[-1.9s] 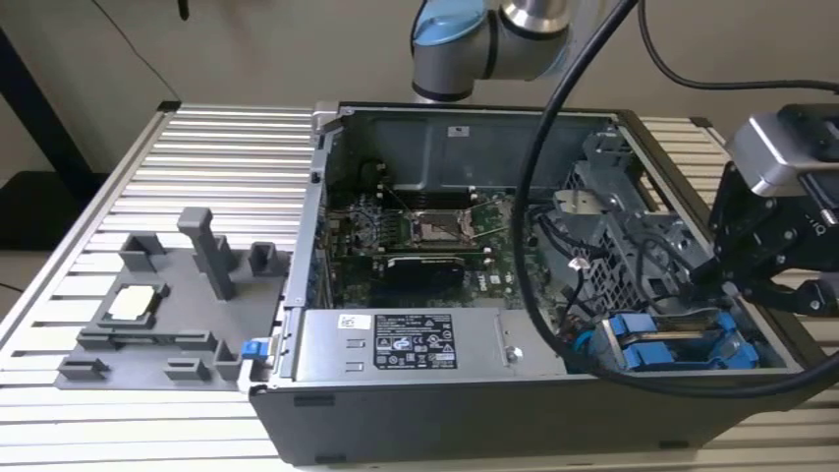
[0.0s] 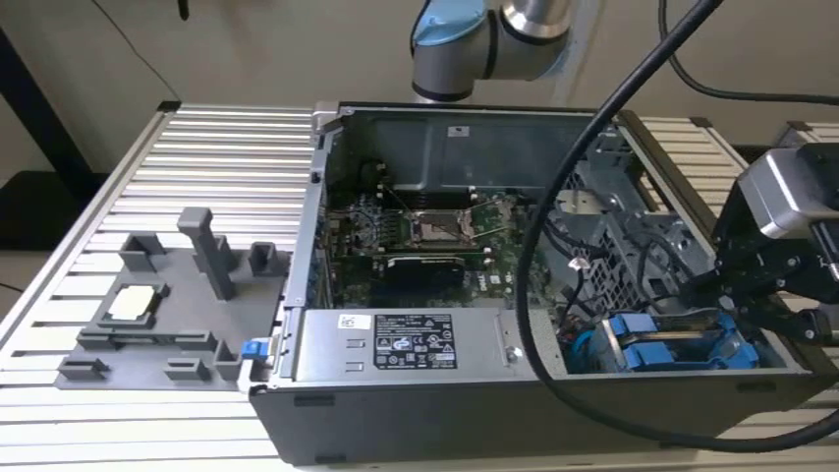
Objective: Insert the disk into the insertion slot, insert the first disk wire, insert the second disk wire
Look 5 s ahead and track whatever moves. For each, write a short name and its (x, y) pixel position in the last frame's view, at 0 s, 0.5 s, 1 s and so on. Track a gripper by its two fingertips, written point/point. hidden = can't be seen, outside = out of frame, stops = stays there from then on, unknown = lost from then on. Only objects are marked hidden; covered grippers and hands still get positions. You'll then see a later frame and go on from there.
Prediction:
gripper: (702, 287)/(705, 297) (704, 291)/(708, 301) (701, 293)/(705, 303) (702, 296)/(706, 307) (701, 298)/(705, 308) (699, 299)/(703, 309) (700, 300)/(704, 310) (700, 301)/(704, 311) (699, 302)/(703, 312) stops

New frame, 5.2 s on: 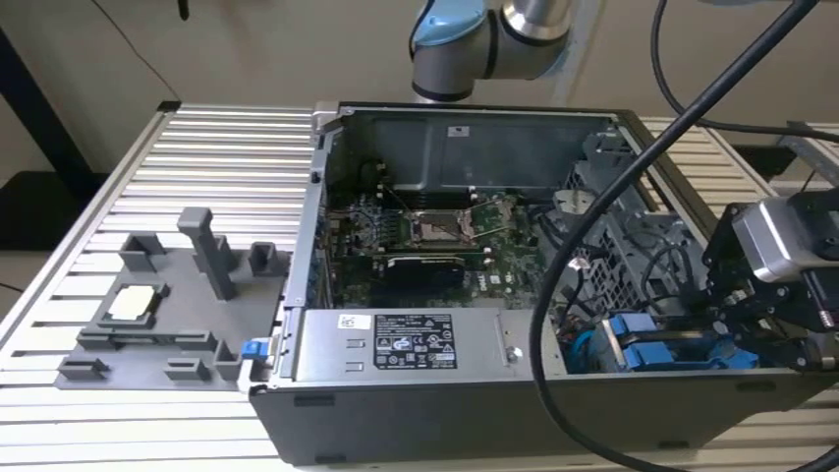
gripper: (695, 305)/(700, 317) (702, 293)/(709, 312) (715, 277)/(723, 297) (725, 265)/(734, 285) (719, 264)/(728, 283) (693, 262)/(701, 282) (665, 258)/(672, 278) (636, 253)/(642, 272) (612, 238)/(618, 256) (603, 231)/(609, 248) (605, 233)/(611, 250)

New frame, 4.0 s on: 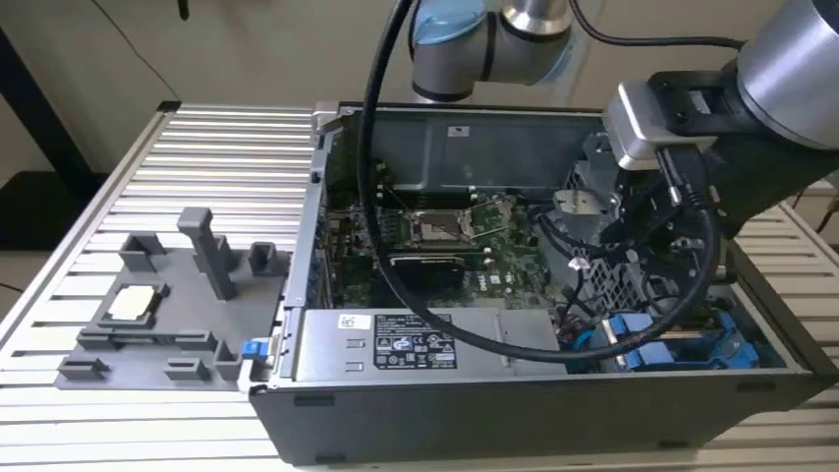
gripper: (612, 238)/(618, 256) (603, 231)/(609, 248) (605, 233)/(611, 250) (602, 235)/(609, 251) (600, 236)/(606, 253) (596, 238)/(603, 255) stops

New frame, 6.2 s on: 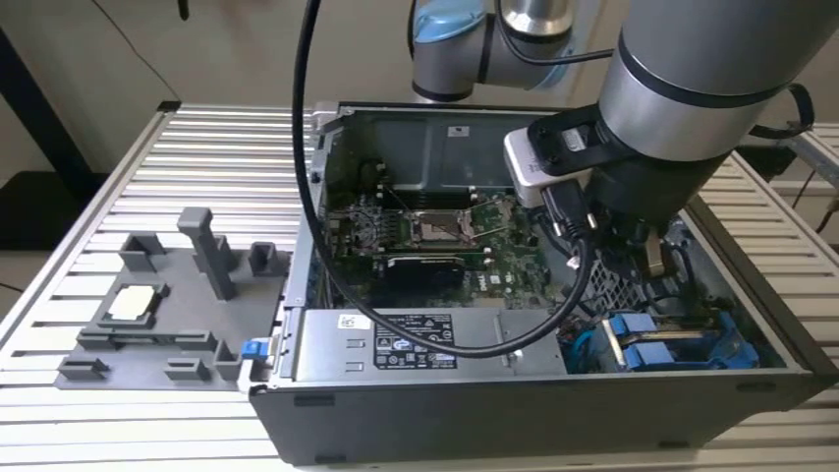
black disk data wire: (569, 241) (571, 244) (575, 248) (581, 252) (587, 255) (594, 257) (600, 258) (605, 258) (611, 257) (618, 257) (621, 257)
gripper: (592, 247)/(595, 252) (598, 253)/(601, 259) (607, 261)/(610, 267) (619, 270)/(622, 276) (631, 280)/(634, 286) (643, 288)/(647, 294) (648, 292)/(652, 298) (651, 293)/(655, 299) (660, 293)/(664, 299) (671, 296)/(675, 302) (674, 301)/(678, 307)

